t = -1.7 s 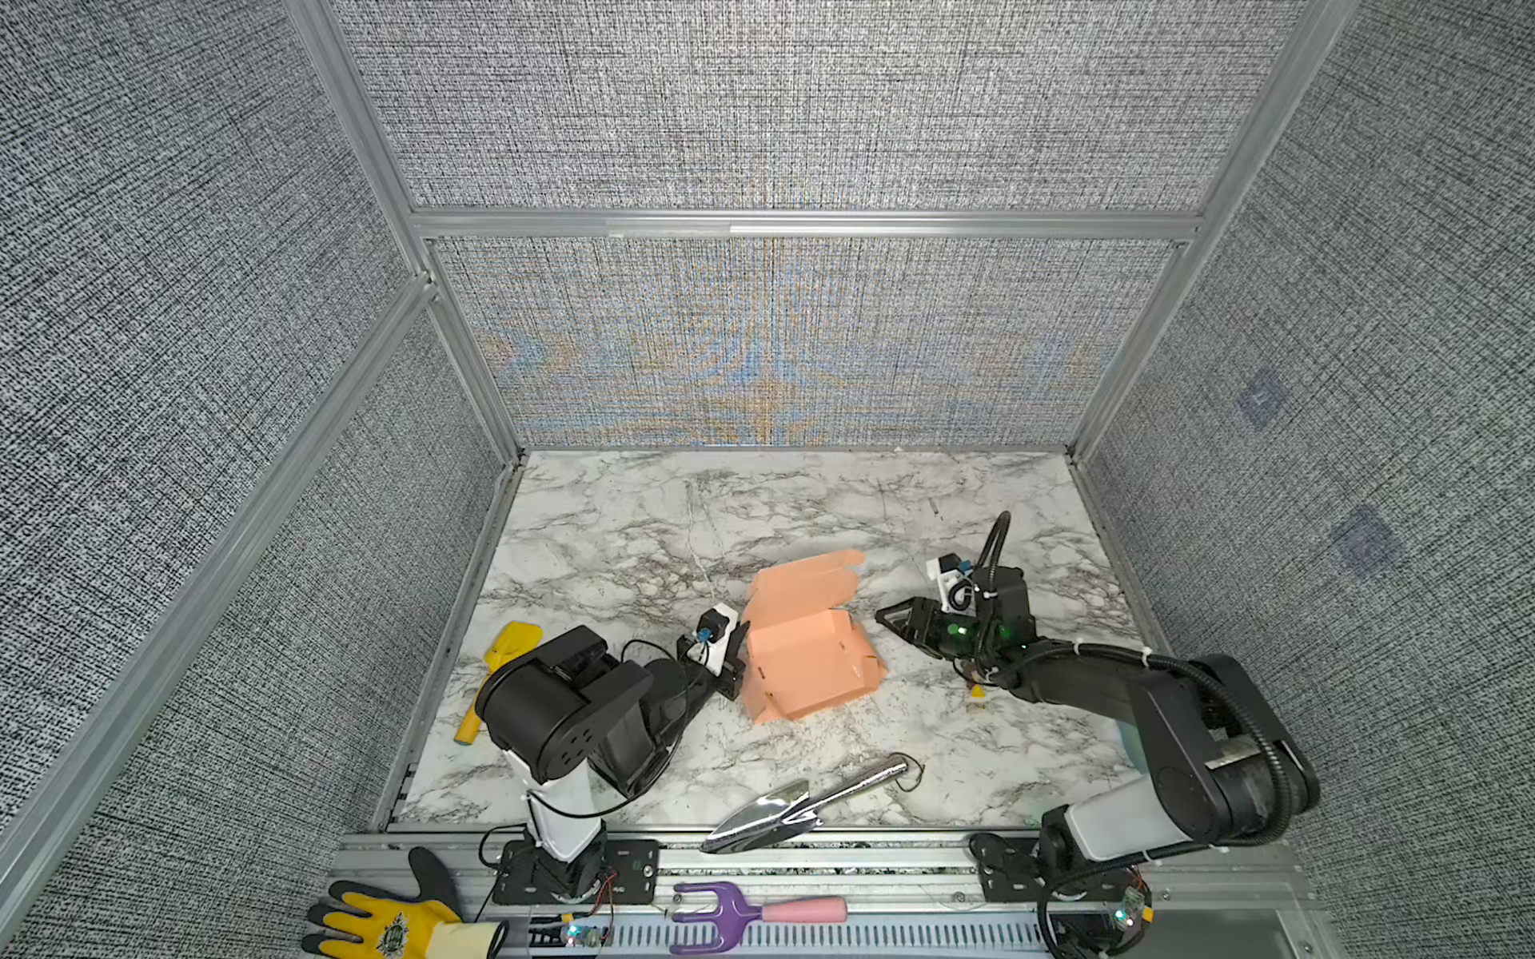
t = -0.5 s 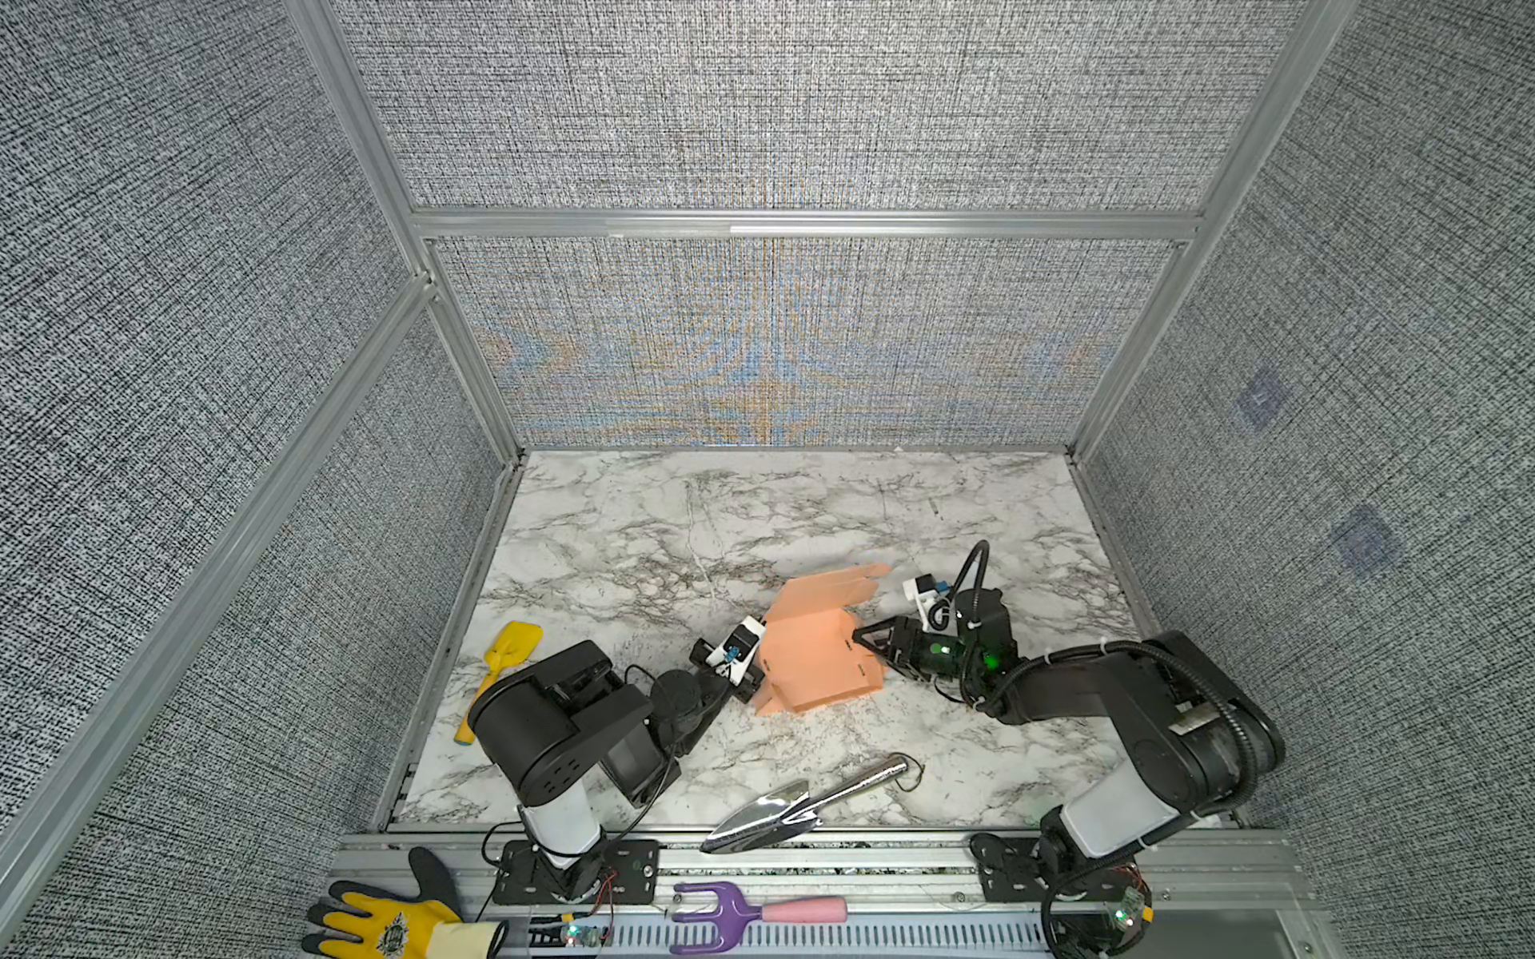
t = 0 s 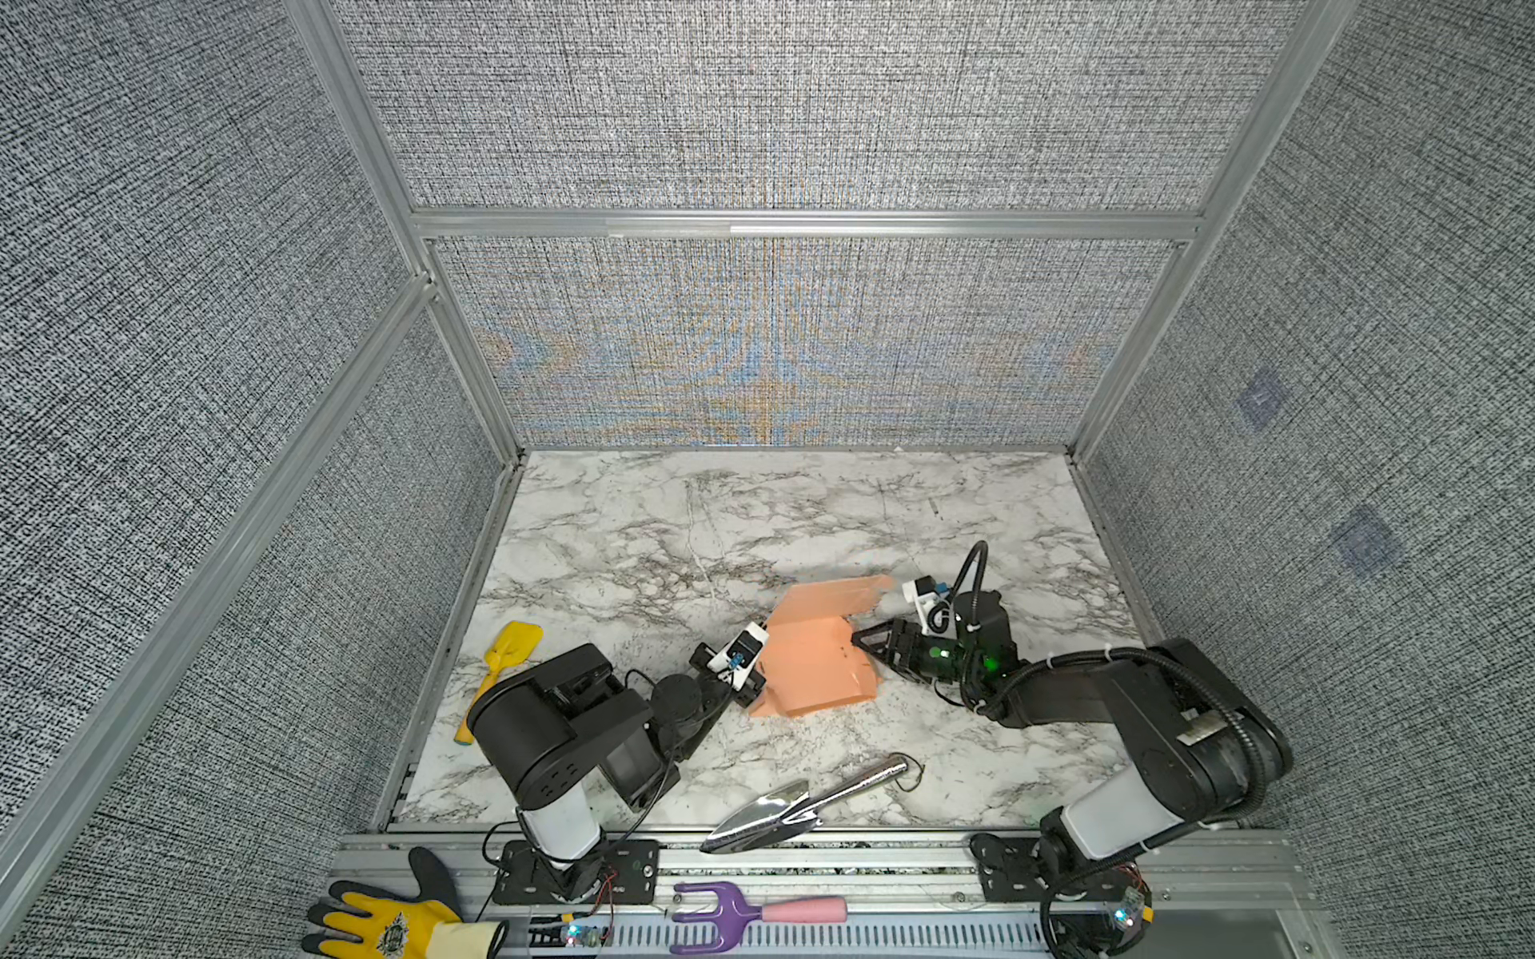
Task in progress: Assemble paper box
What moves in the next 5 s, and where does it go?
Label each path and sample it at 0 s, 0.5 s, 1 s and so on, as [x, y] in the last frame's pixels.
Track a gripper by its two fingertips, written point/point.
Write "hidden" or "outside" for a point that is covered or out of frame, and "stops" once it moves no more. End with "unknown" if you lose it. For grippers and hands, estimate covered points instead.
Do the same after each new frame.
salmon paper box: [815, 645] [815, 645] [815, 645] [815, 645] [815, 640] [815, 647] [810, 641] [815, 632] [841, 625] [863, 607] [859, 589]
robot's left gripper: [763, 626]/[763, 627] [764, 626]/[765, 626] [767, 628]/[767, 628] [766, 628]/[766, 628] [764, 629]/[764, 629] [764, 630]/[765, 631] [753, 629]/[753, 629] [710, 583]/[763, 598] [681, 607]/[727, 608] [716, 647]/[743, 646] [755, 630]/[771, 628]
robot's right gripper: [852, 638]/[867, 649] [849, 638]/[862, 648] [845, 640]/[857, 649] [842, 648]/[858, 652] [842, 653]/[856, 655] [842, 657]/[854, 658] [842, 654]/[844, 654] [859, 643]/[859, 643] [895, 637]/[895, 637] [911, 620]/[912, 620] [902, 594]/[903, 594]

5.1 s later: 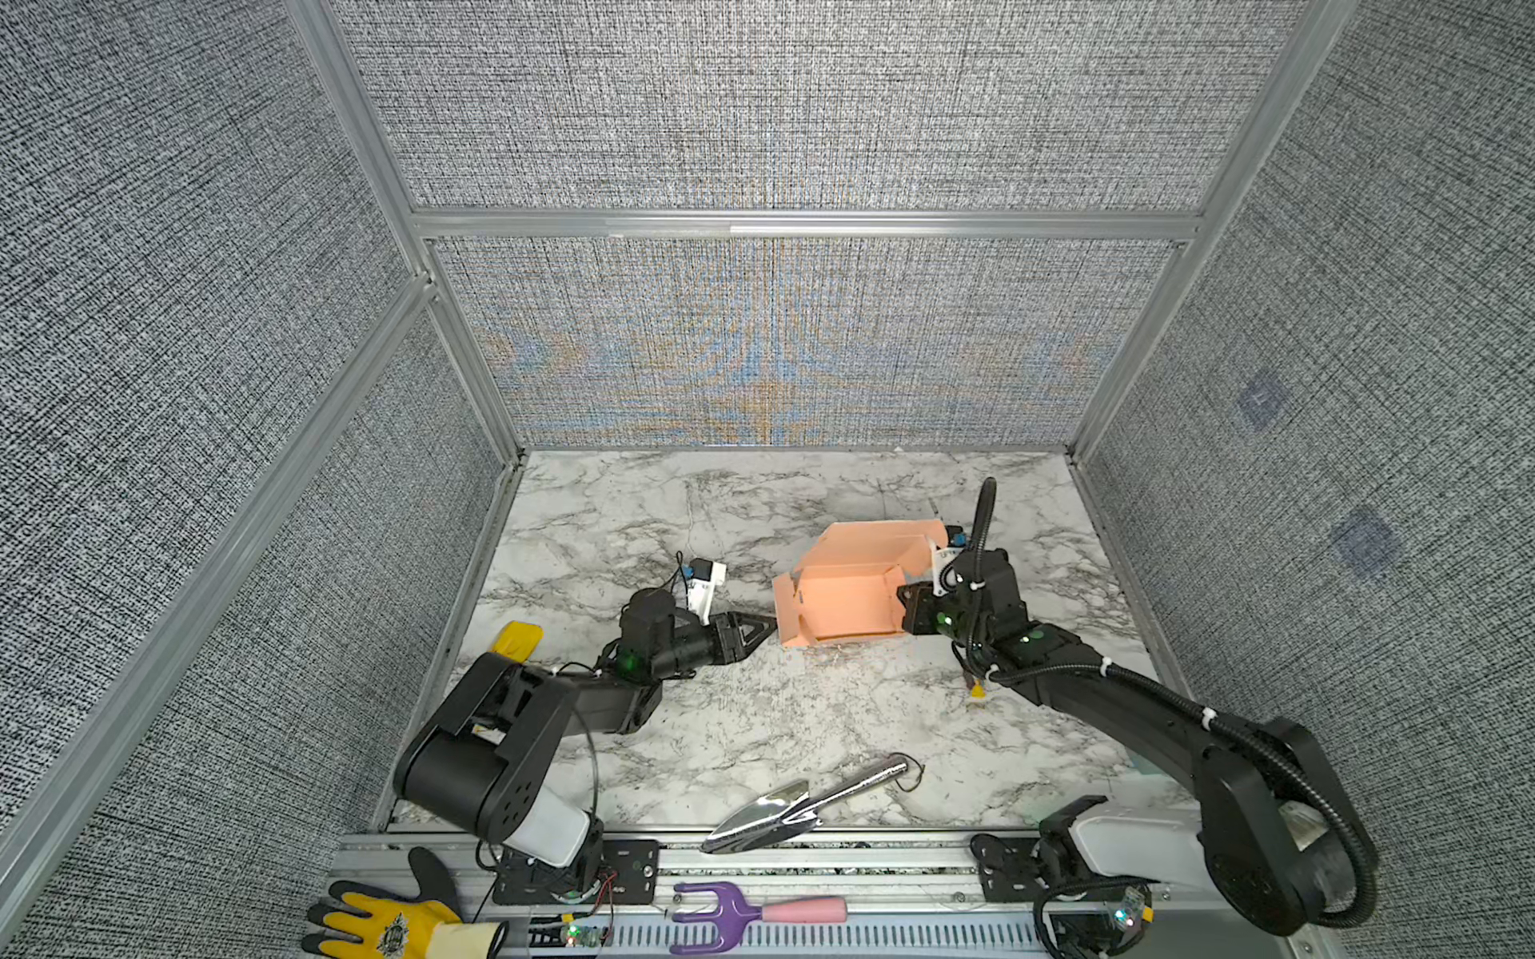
salmon paper box: [859, 585] [852, 583] [846, 581] [840, 576] [837, 574] [825, 589] [819, 589] [811, 585] [811, 585] [825, 578] [820, 595]
robot's right gripper: [899, 591]/[900, 591] [893, 588]/[894, 588] [882, 589]/[883, 589] [874, 584]/[875, 584] [877, 584]/[878, 584] [877, 590]/[878, 590] [878, 593]/[879, 593] [872, 599]/[873, 599] stops

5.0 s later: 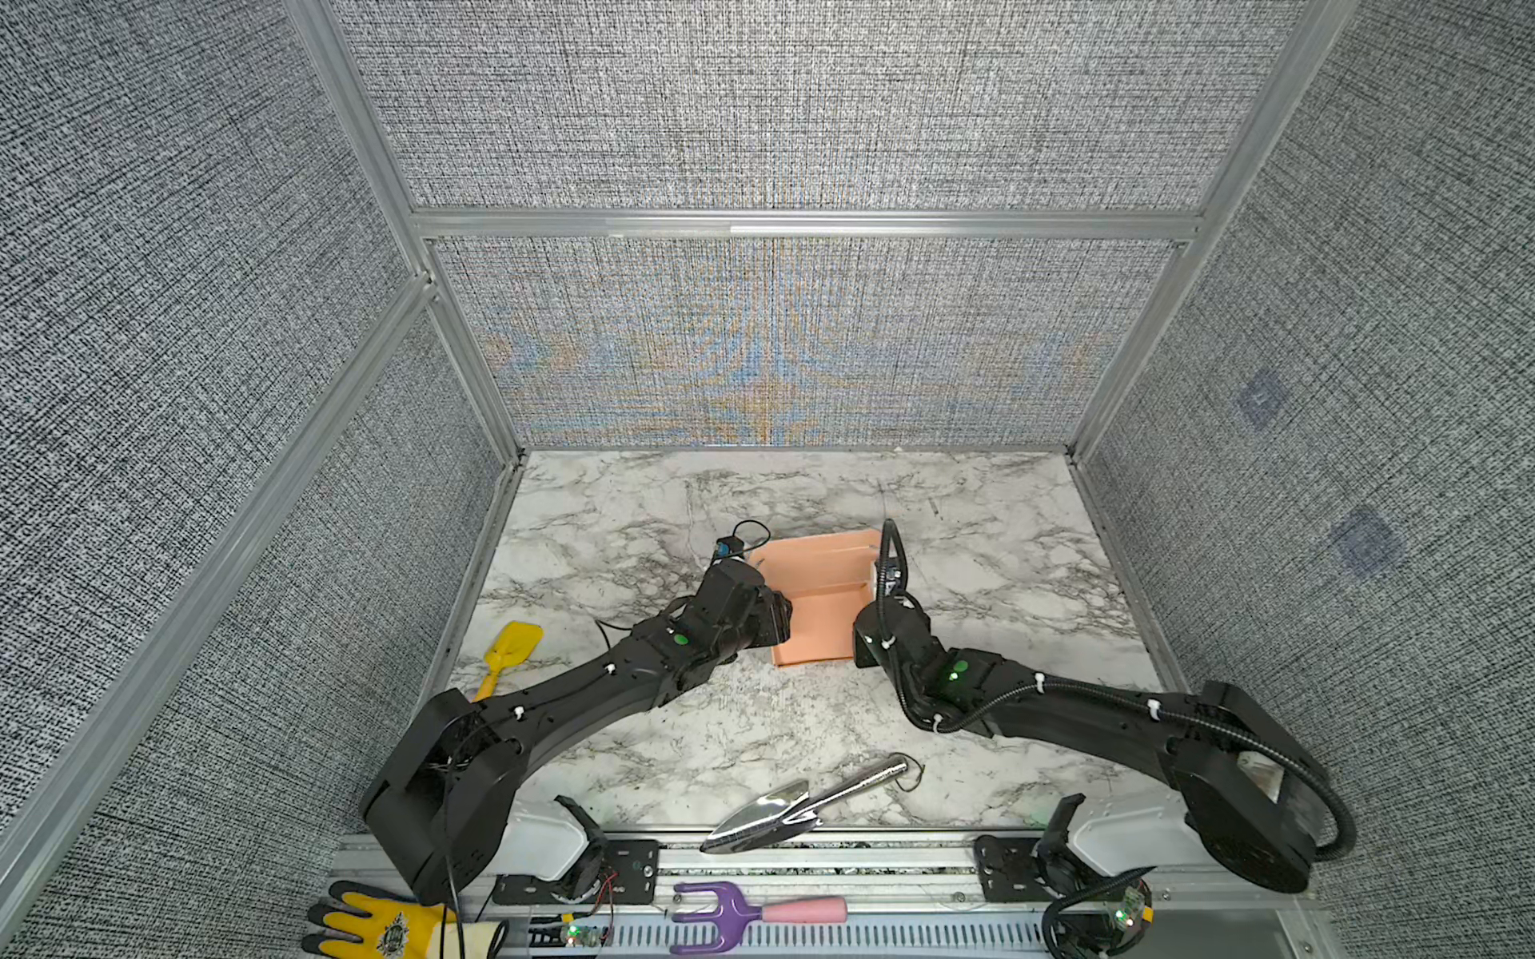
robot's left gripper: [755, 611]/[790, 606] [726, 631]/[766, 628] [723, 643]/[763, 642] [733, 642]/[772, 642] [742, 645]/[779, 645] [751, 646]/[785, 647] [756, 648]/[789, 649] [759, 648]/[792, 650] [759, 651]/[791, 652] [759, 636]/[803, 639] [758, 627]/[811, 636]
robot's right gripper: [871, 610]/[872, 610] [857, 626]/[858, 626] [848, 633]/[859, 632] [845, 634]/[870, 632] [840, 648]/[865, 646] [840, 647]/[857, 647] [846, 646]/[851, 646] [850, 644]/[851, 644] [839, 632]/[870, 629] [866, 627]/[902, 626] [969, 670]/[1007, 680]

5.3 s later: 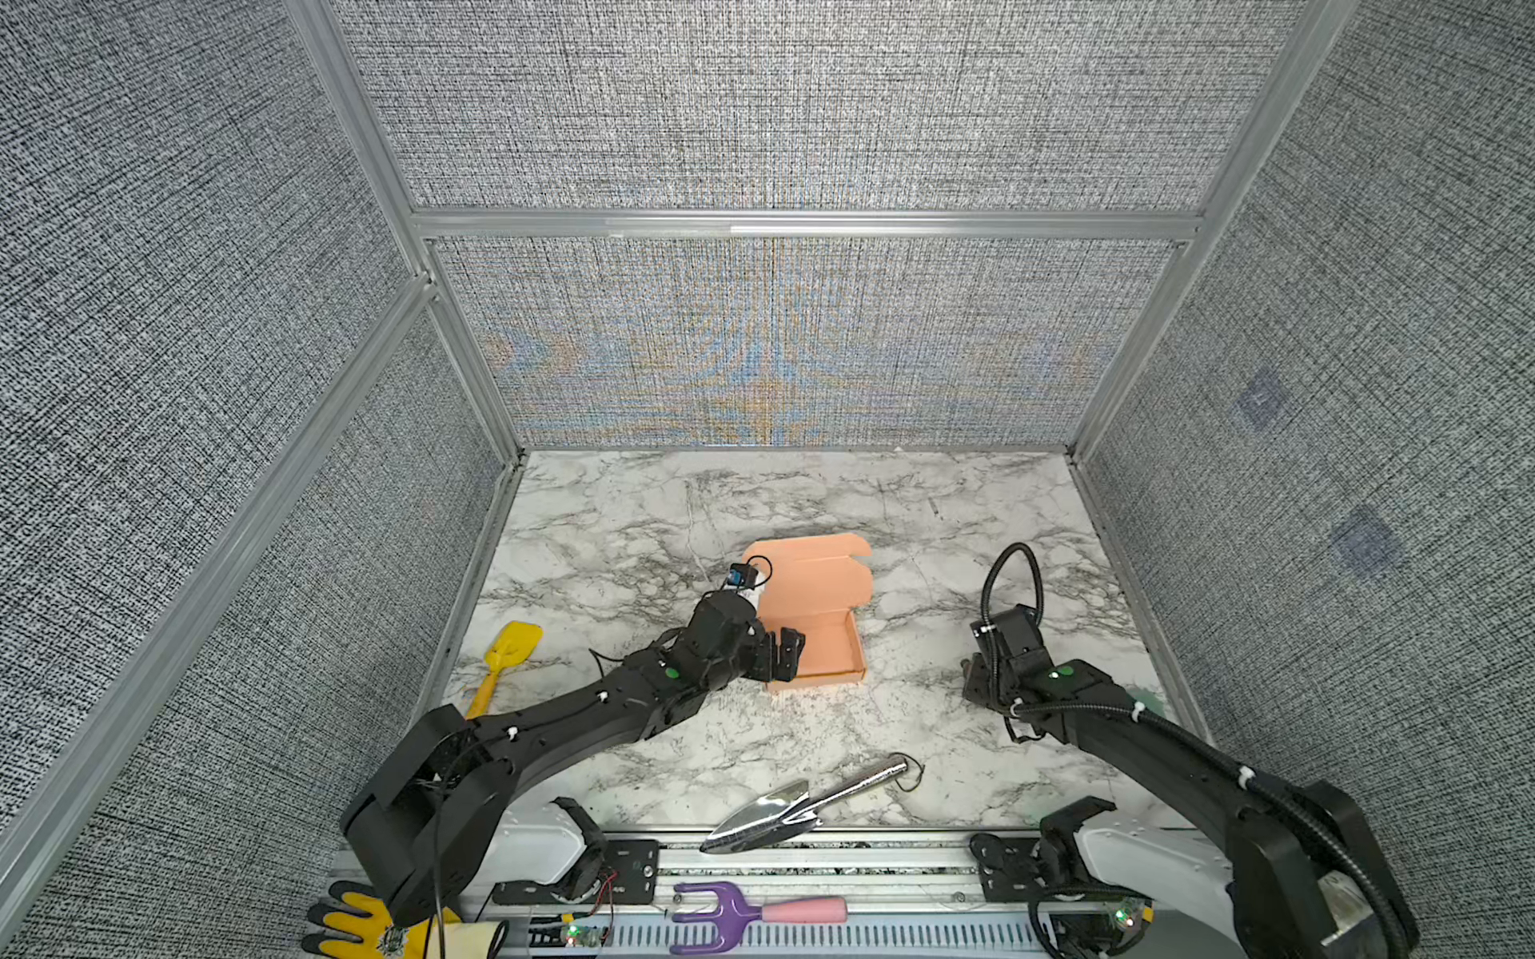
robot's left gripper: [748, 630]/[802, 639] [741, 637]/[795, 646] [735, 640]/[790, 647] [701, 647]/[759, 649] [666, 652]/[720, 642] [681, 631]/[733, 621] [720, 589]/[762, 591] [731, 593]/[762, 598] [745, 593]/[755, 594] [756, 587]/[757, 587] [758, 561]/[758, 561]
robot's right gripper: [973, 678]/[1007, 689] [960, 678]/[985, 686] [958, 673]/[969, 676] [903, 644]/[913, 644] [818, 648]/[827, 646] [836, 616]/[869, 612] [863, 608]/[893, 603] [851, 597]/[875, 588] [852, 597]/[861, 593] [847, 596]/[848, 596] [845, 581]/[846, 581]

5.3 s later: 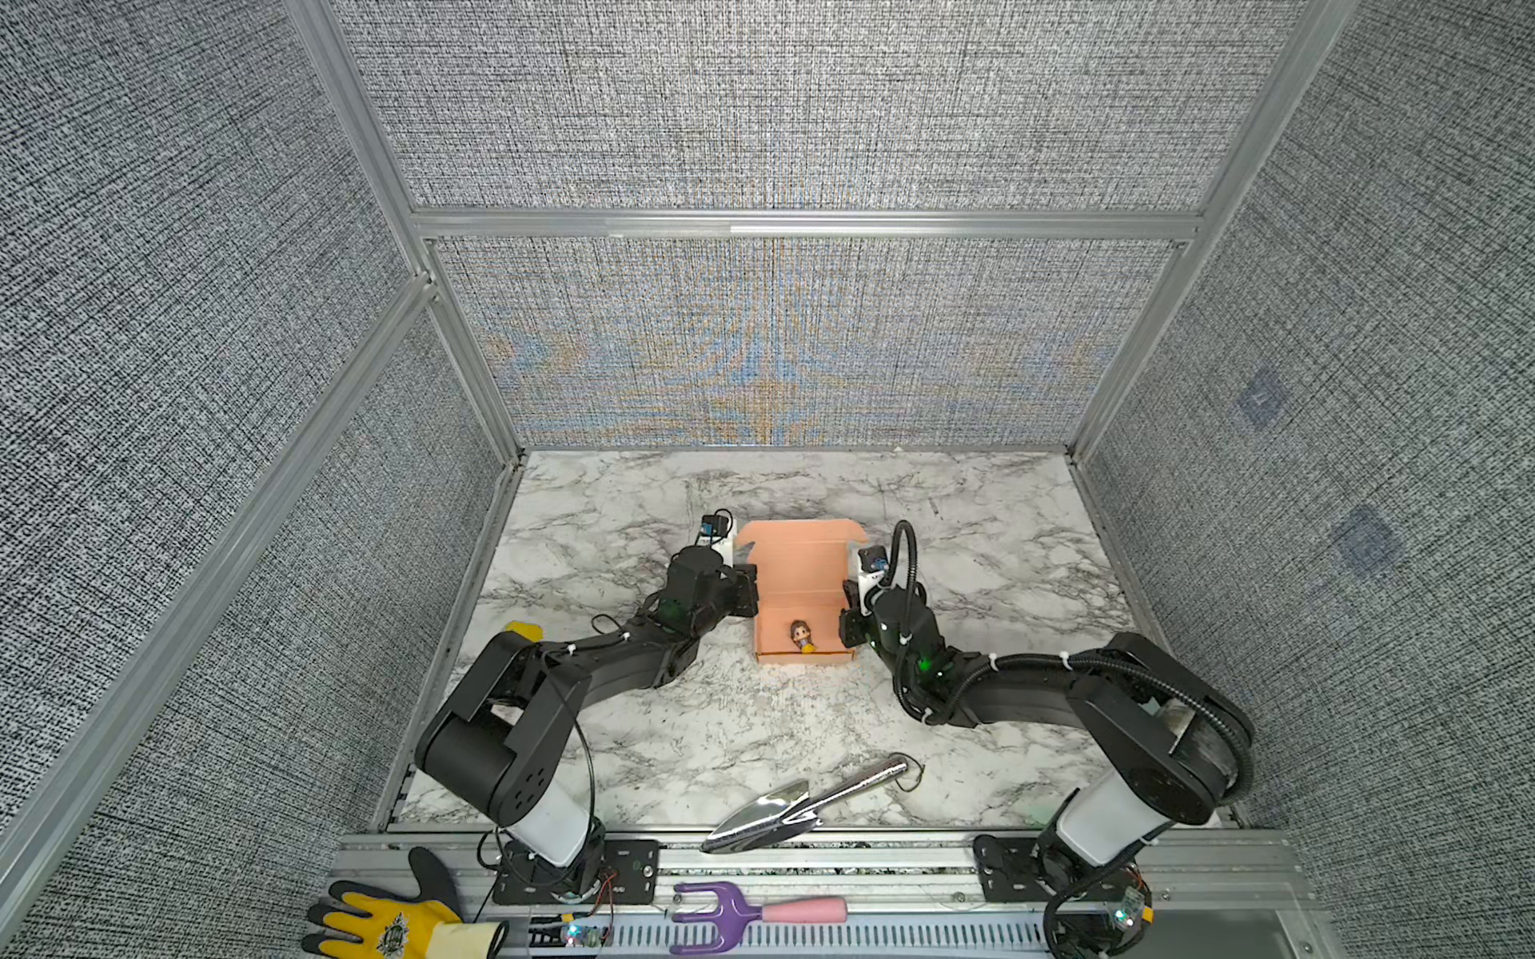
salmon paper box: [801, 590] [801, 590] [805, 588] [813, 594] [819, 601] [824, 598] [828, 589] [833, 580] [838, 572] stops
small brown and yellow figurine: [803, 635] [798, 634] [797, 628] [795, 634] [790, 645] [796, 645] [808, 634] [820, 623] [832, 614] stops
robot's left gripper: [754, 569]/[755, 569] [753, 565]/[754, 566] [757, 566]/[758, 566] [768, 567]/[769, 567] [776, 568]/[777, 568] [776, 572]/[777, 573] [775, 573]/[776, 573] [778, 573]/[778, 573] [785, 573]/[786, 573] [791, 571]/[791, 571] [792, 561]/[793, 561]
robot's right gripper: [845, 584]/[845, 584] [845, 588]/[845, 587] [842, 590]/[853, 586] [838, 571]/[875, 549] [870, 526]/[910, 508] [909, 569]/[943, 575] [883, 580]/[914, 586] [925, 557]/[956, 566] [910, 527]/[938, 534] [872, 517]/[898, 517] [857, 547]/[883, 544]

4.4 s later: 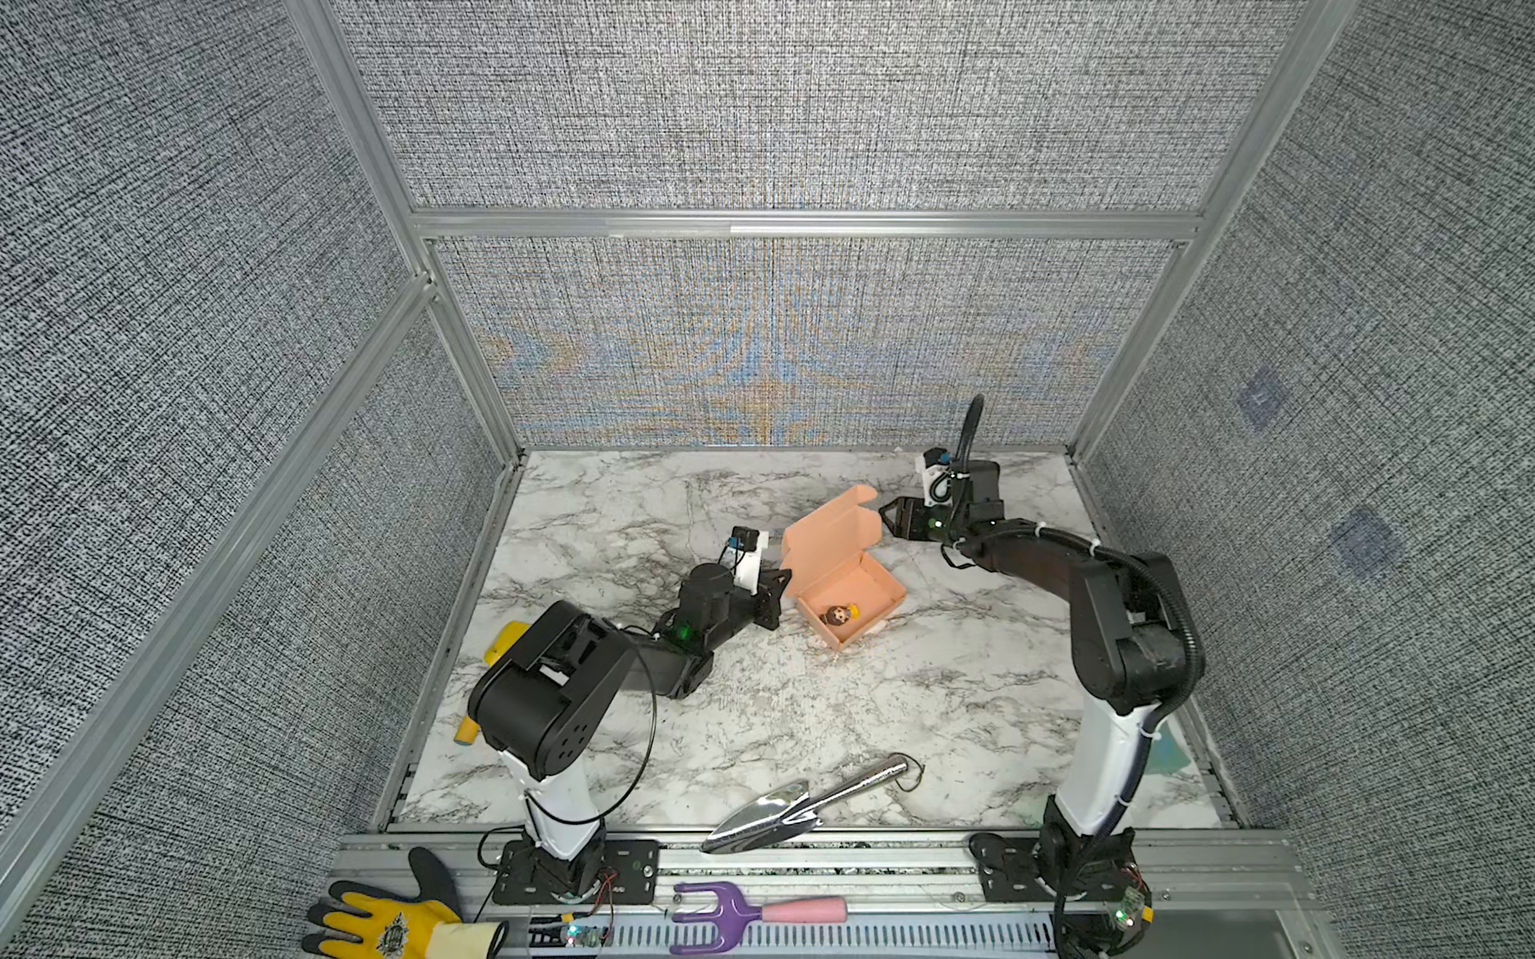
small brown and yellow figurine: [842, 614] [839, 609] [844, 599] [851, 605] [848, 603] [835, 592] [837, 598] [833, 596] [825, 593] [813, 596] [807, 602]
robot's left gripper: [789, 573]/[790, 573] [789, 566]/[790, 566] [793, 561]/[794, 561] [803, 569]/[804, 569] [796, 559]/[796, 560] [797, 541]/[798, 542] [801, 541]/[802, 541] [803, 541]/[804, 542] [796, 534]/[797, 534] stops
robot's right gripper: [880, 511]/[906, 513] [862, 540]/[888, 538] [885, 542]/[914, 542] [919, 504]/[947, 508] [877, 475]/[909, 456] [852, 492]/[872, 459] [842, 510]/[853, 476] [841, 513]/[848, 485] [841, 510]/[843, 500] stops

